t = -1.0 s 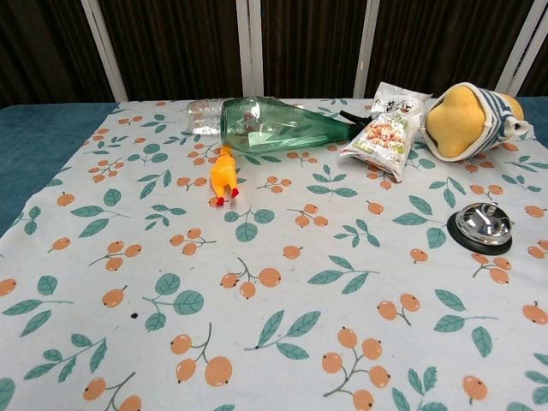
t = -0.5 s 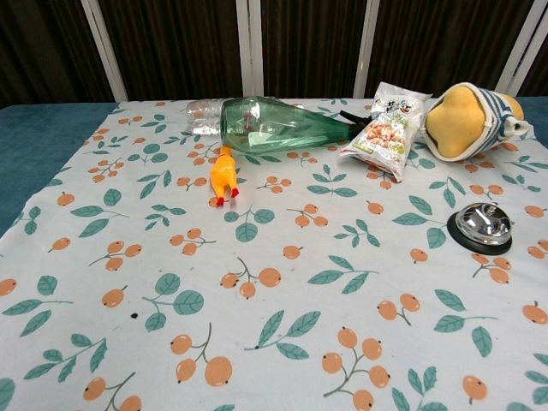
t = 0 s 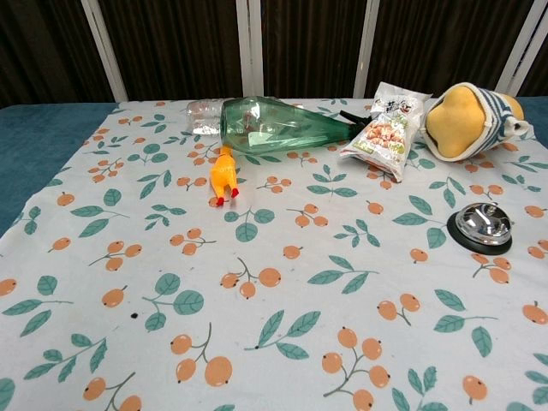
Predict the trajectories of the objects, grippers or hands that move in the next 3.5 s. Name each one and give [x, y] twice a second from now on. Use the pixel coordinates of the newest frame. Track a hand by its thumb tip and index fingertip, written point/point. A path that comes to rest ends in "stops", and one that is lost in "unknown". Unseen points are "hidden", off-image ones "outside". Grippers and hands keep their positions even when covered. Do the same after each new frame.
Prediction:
five-fingered robot hand: outside [546, 163]/[544, 128] [521, 164]/[458, 132] [497, 193]/[444, 162] [492, 221]/[439, 191] [511, 182]/[452, 148] [544, 121]/[474, 81] outside

